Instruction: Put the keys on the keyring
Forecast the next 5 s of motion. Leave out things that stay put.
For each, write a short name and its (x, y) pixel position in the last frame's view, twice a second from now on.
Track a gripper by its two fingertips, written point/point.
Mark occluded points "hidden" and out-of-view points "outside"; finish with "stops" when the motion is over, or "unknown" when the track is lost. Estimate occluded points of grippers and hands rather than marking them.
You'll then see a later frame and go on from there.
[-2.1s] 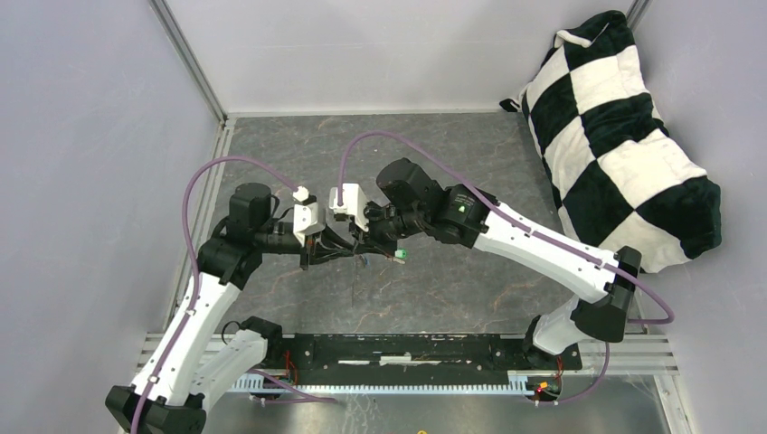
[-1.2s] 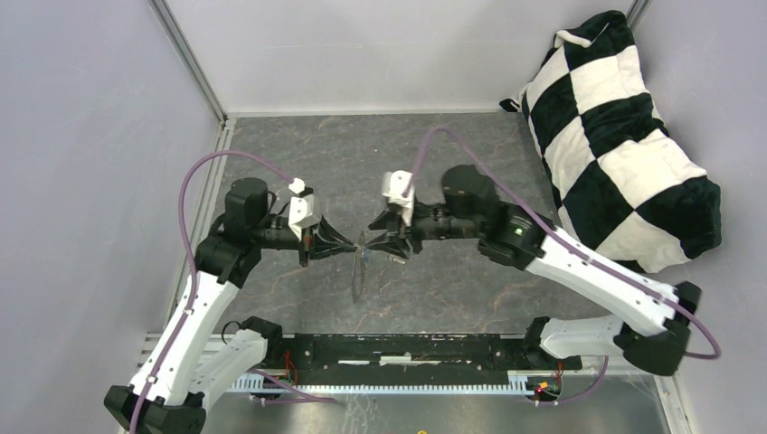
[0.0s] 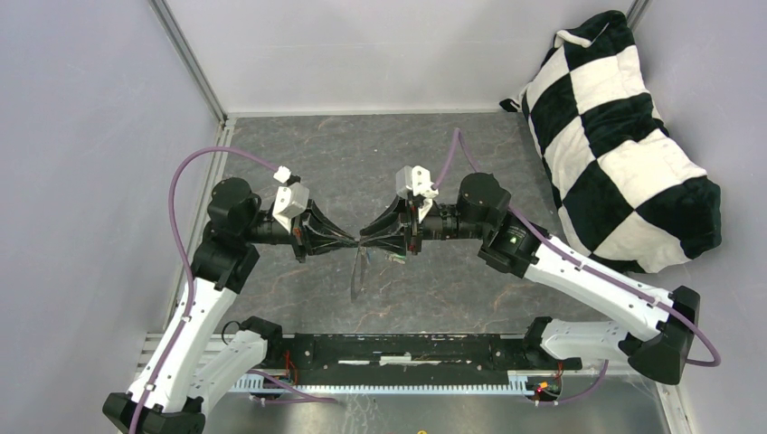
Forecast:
key with blue tag: (366, 253) (366, 253) (365, 253) (364, 256) (367, 260) (366, 260) (367, 258) (374, 258) (381, 257) (375, 258) (368, 258)
robot's left gripper: (358, 243)/(358, 243) (358, 244)/(358, 244) (357, 245)/(357, 245) (358, 247)/(358, 247) (358, 248)/(358, 248) (358, 248)/(358, 248) (358, 249)/(358, 249) (357, 245)/(356, 257) (356, 250)/(355, 264) (357, 242)/(356, 256) (359, 248)/(358, 253)
robot's right gripper: (360, 240)/(360, 233) (360, 242)/(360, 239) (360, 241)/(360, 241) (360, 242)/(360, 238) (359, 245)/(360, 231) (360, 249)/(360, 244) (358, 244)/(358, 244) (364, 244)/(364, 244) (371, 244)/(371, 244) (361, 247)/(361, 247) (358, 246)/(358, 246)

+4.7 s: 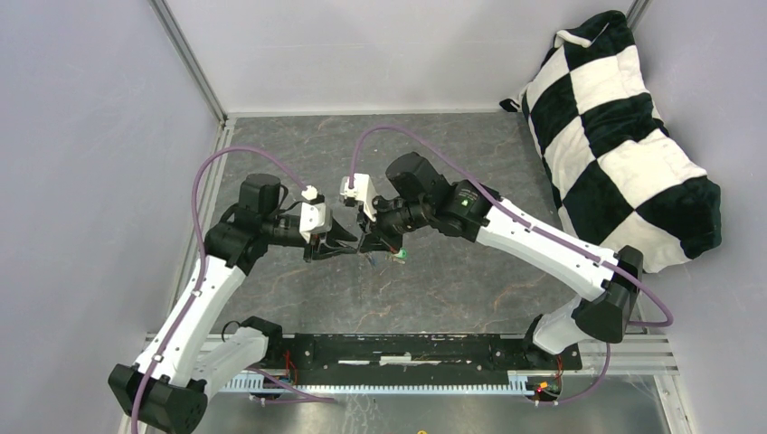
key with blue tag: (370, 260) (367, 255) (366, 256) (368, 250) (372, 242) (372, 246) (373, 249) (378, 248) (377, 248) (373, 251) (370, 253)
robot's left gripper: (358, 241)/(357, 250) (358, 250)/(358, 252) (357, 251)/(357, 251) (359, 250)/(359, 250) (365, 229)/(365, 229) (364, 236)/(364, 236) (363, 240)/(363, 241) stops
robot's right gripper: (360, 248)/(360, 248) (356, 245)/(356, 245) (356, 248)/(356, 248) (359, 238)/(361, 226) (376, 236)/(378, 222) (369, 241)/(368, 229) (366, 237)/(366, 237) (370, 232)/(370, 232) (370, 237)/(370, 237) (365, 237)/(365, 237) (363, 242)/(363, 242)

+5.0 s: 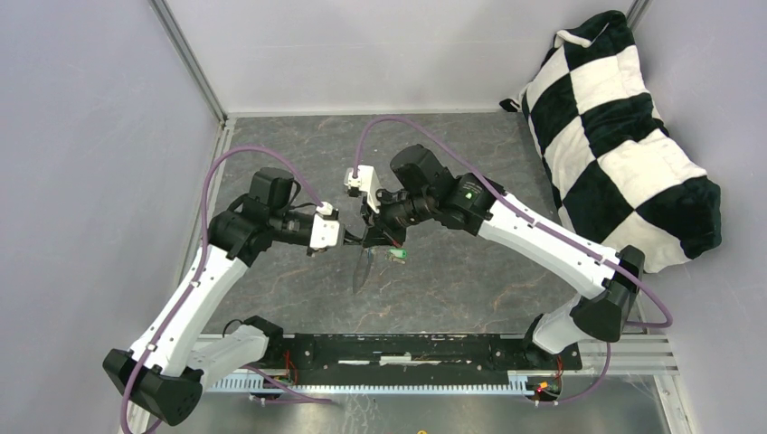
large flat metal keyring: (363, 259) (369, 256) (374, 242) (374, 243) (376, 246) stops
key with blue tag: (370, 253) (375, 248) (386, 230) (379, 233) (380, 236) (382, 239) (380, 243) (375, 236) (376, 240) stops
robot's left gripper: (362, 243)/(362, 243) (365, 241)/(365, 241) (373, 221)/(373, 221) (372, 224)/(372, 224) stops
robot's right gripper: (363, 242)/(363, 242) (378, 232)/(381, 219) (385, 237)/(388, 225) (378, 226)/(379, 221) (378, 224)/(378, 224) (384, 224)/(384, 224) (378, 231)/(378, 231) (378, 233)/(380, 222) (379, 230)/(379, 218) (378, 234)/(377, 224) (375, 232)/(375, 225)

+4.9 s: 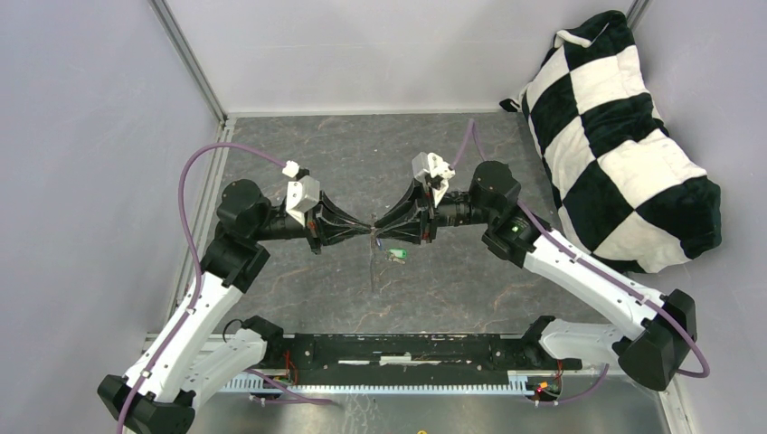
large flat metal keyring: (373, 251) (374, 251) (374, 253) (375, 255) (374, 257) (373, 260) (367, 262) (379, 243) (383, 234) (382, 238) (380, 246)
key with blue tag: (379, 242) (380, 244) (381, 247) (383, 249) (381, 252) (379, 253) (376, 251) (385, 228) stops
robot's left gripper: (371, 229)/(371, 229) (371, 228)/(371, 228) (371, 226)/(371, 235) (372, 230)/(372, 239) (371, 245)/(371, 245) (369, 243)/(369, 249) (369, 244)/(369, 244) (378, 222)/(378, 222) (380, 212)/(380, 212) (380, 214)/(380, 214) (379, 220)/(379, 220)
robot's right gripper: (376, 232)/(375, 225) (375, 229)/(375, 229) (383, 227)/(383, 227) (373, 236)/(373, 236) (371, 240)/(371, 240) (370, 241)/(370, 241) (365, 241)/(366, 236) (396, 224)/(401, 208) (390, 226)/(393, 214) stops

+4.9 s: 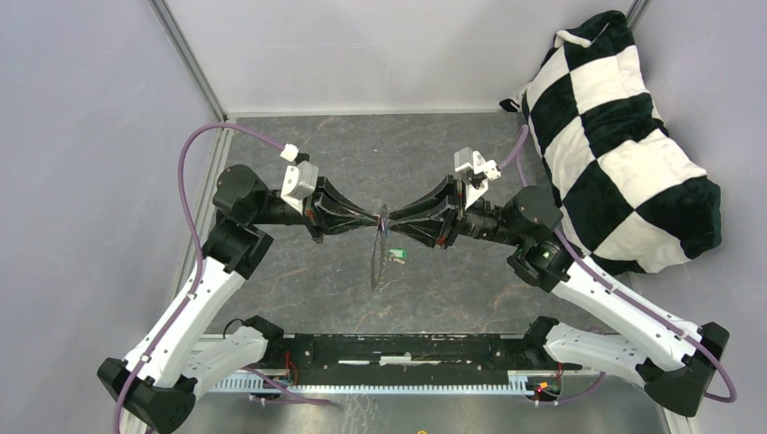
key with blue tag: (385, 224) (384, 220) (384, 216) (386, 229) (382, 231) (383, 234) (383, 236) (380, 239) (381, 238) stops
robot's right gripper: (388, 222)/(390, 214) (386, 230)/(386, 222) (385, 231)/(386, 219) (386, 233)/(387, 220) (387, 228)/(387, 216) (382, 222)/(382, 222) (383, 225)/(383, 225) (377, 230)/(377, 225) (386, 218)/(386, 202) (380, 218)/(380, 207) (379, 217)/(379, 212)

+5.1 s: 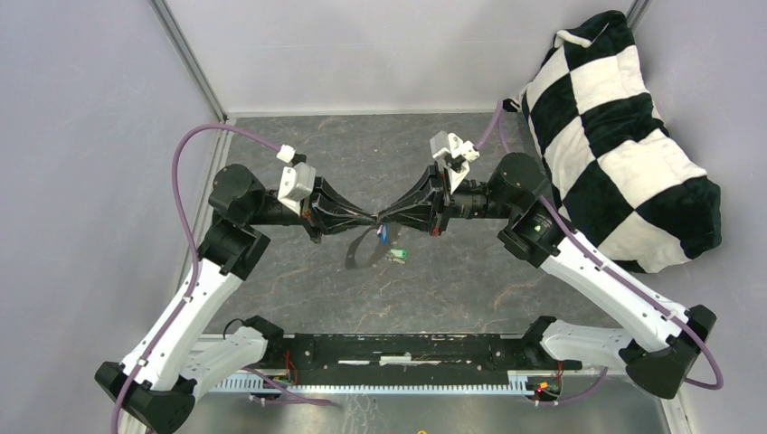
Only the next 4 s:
large flat metal keyring: (373, 241) (370, 240) (377, 247) (378, 251) (378, 247) (387, 236) stops
key with blue tag: (383, 234) (385, 240) (387, 241) (388, 242) (388, 237) (394, 224) (396, 219) (397, 221) (397, 226)
robot's left gripper: (377, 219)/(377, 219) (379, 223)/(378, 229) (378, 223)/(377, 234) (380, 231)/(379, 235) (379, 234)/(379, 234) (390, 219)/(390, 219) (393, 202)/(393, 202) (391, 211)/(391, 211) (388, 217)/(388, 217)
robot's right gripper: (379, 215)/(379, 215) (379, 220)/(379, 220) (383, 228)/(383, 228) (380, 228)/(380, 228) (378, 229)/(378, 227) (410, 209)/(415, 192) (402, 227)/(406, 212) (399, 222)/(400, 210) (397, 215)/(397, 212)

